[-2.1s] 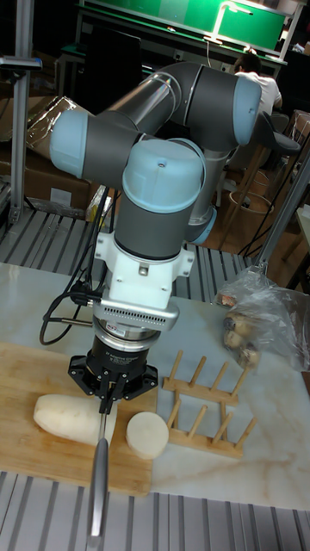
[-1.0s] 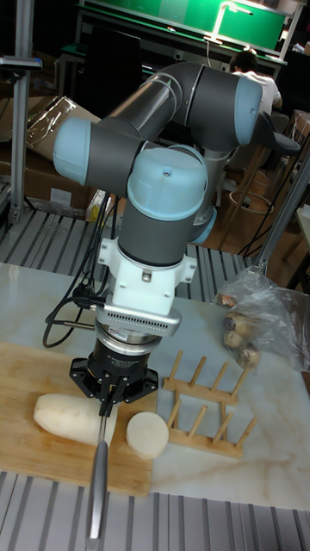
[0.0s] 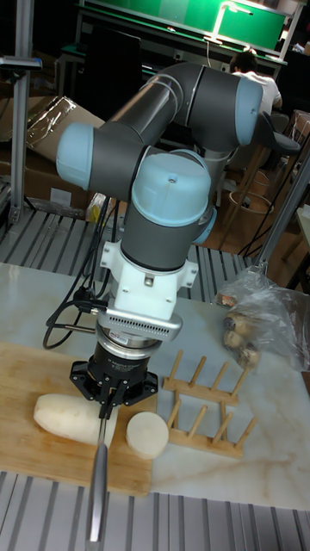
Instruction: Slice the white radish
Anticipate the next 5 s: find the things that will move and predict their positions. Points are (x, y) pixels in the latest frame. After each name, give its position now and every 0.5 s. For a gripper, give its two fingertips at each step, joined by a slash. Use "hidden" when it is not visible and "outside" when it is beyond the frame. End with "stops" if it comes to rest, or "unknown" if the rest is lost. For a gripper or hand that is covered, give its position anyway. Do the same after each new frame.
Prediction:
steel knife: (100, 467) (100, 468) (100, 469) (100, 470) (101, 472) (100, 473) (100, 470) (100, 469) (100, 473) (99, 477) (100, 476)
black two-finger gripper: (101, 417)/(107, 418) (101, 419)/(107, 420) (101, 420)/(107, 421) (101, 422)/(107, 423) (102, 425)/(108, 426) (101, 425)/(107, 426) (100, 421)/(106, 422) (100, 416)/(106, 417) (101, 411)/(107, 412) (101, 407)/(107, 408) (102, 406)/(108, 407)

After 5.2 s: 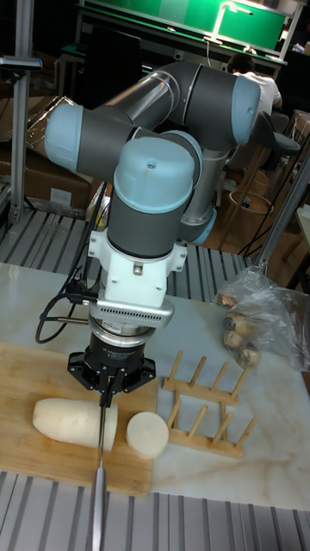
steel knife: (100, 476) (101, 472) (102, 468) (102, 467) (102, 465) (103, 462) (104, 457) (106, 458) (108, 458) (109, 459) (110, 460)
peeled white radish: (76, 423) (76, 418) (76, 415) (77, 413) (77, 413) (77, 412) (77, 413) (80, 412) (82, 412) stops
round white radish slice: (110, 427) (110, 421) (111, 417) (111, 416) (112, 415) (112, 415) (112, 415) (115, 415) (118, 415) (121, 415) (121, 416)
black two-finger gripper: (102, 406)/(108, 407) (102, 402)/(108, 403) (102, 398)/(108, 399) (102, 398)/(108, 399) (102, 397)/(108, 398) (103, 396)/(108, 397) (103, 393)/(108, 394) (105, 393)/(111, 394) (108, 393)/(113, 394) (109, 394)/(115, 395) (111, 395)/(116, 396)

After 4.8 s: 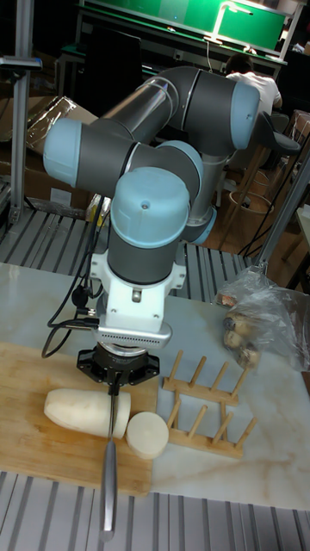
steel knife: (110, 460) (110, 461) (110, 463) (111, 462) (113, 460) (114, 459) (115, 458) (116, 457) (116, 457) (118, 454) (120, 451)
peeled white radish: (85, 413) (82, 413) (78, 413) stops
black two-finger gripper: (110, 395)/(116, 396) (111, 396)/(117, 397) (111, 398)/(117, 399) (112, 397)/(118, 398) (114, 395)/(120, 396) (115, 393)/(121, 394) (116, 391)/(121, 392) (116, 391)/(122, 392) (116, 391)/(122, 392) (117, 388)/(123, 389) (119, 383)/(125, 384)

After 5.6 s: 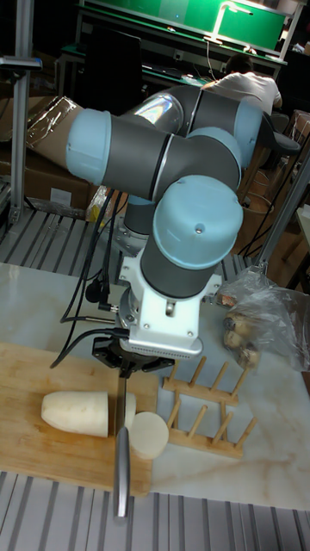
steel knife: (122, 446) (124, 445) (127, 444) (136, 438) (156, 424) (176, 409) (195, 402) (200, 404) (197, 409) (193, 414) (187, 417)
black two-finger gripper: (122, 377)/(127, 378) (124, 375)/(130, 376) (126, 372)/(132, 373) (136, 366)/(142, 367) (155, 353)/(161, 354) (175, 341)/(181, 342) (194, 337)/(199, 338) (199, 343)/(205, 345) (197, 352)/(202, 354) (193, 358)/(198, 360) (188, 362)/(193, 364)

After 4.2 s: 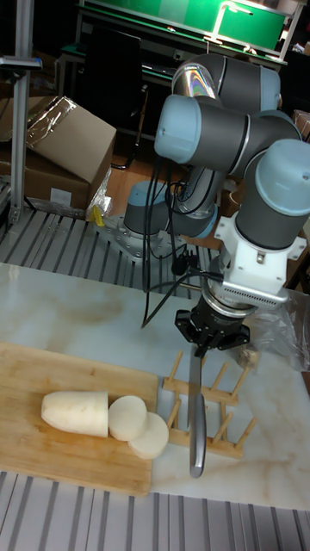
steel knife: (196, 412) (191, 415) (185, 419) (182, 421) (184, 422) (185, 423) (184, 425) (182, 428) (180, 429) stops
black two-finger gripper: (196, 356)/(201, 358) (191, 360)/(196, 362) (186, 363)/(191, 365) (183, 366)/(189, 368) (183, 367)/(191, 370) (183, 369)/(192, 371) (182, 375)/(191, 377) (179, 384)/(188, 386) (177, 391)/(185, 393) (177, 393)/(184, 395) (177, 394)/(184, 397)

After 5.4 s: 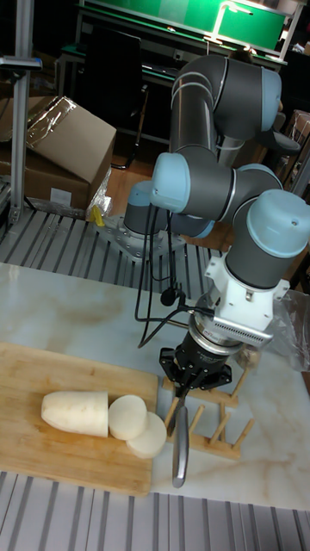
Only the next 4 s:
steel knife: (180, 430) (185, 425) (184, 418) (165, 417) (133, 423) (101, 430) (92, 438) (91, 444) (95, 447)
black two-finger gripper: (177, 396)/(184, 398) (182, 387)/(188, 390) (181, 378)/(187, 380) (161, 373)/(168, 375) (129, 378)/(136, 379) (96, 383)/(103, 384) (88, 390)/(94, 391) (89, 396)/(95, 397) (93, 400)/(99, 400)

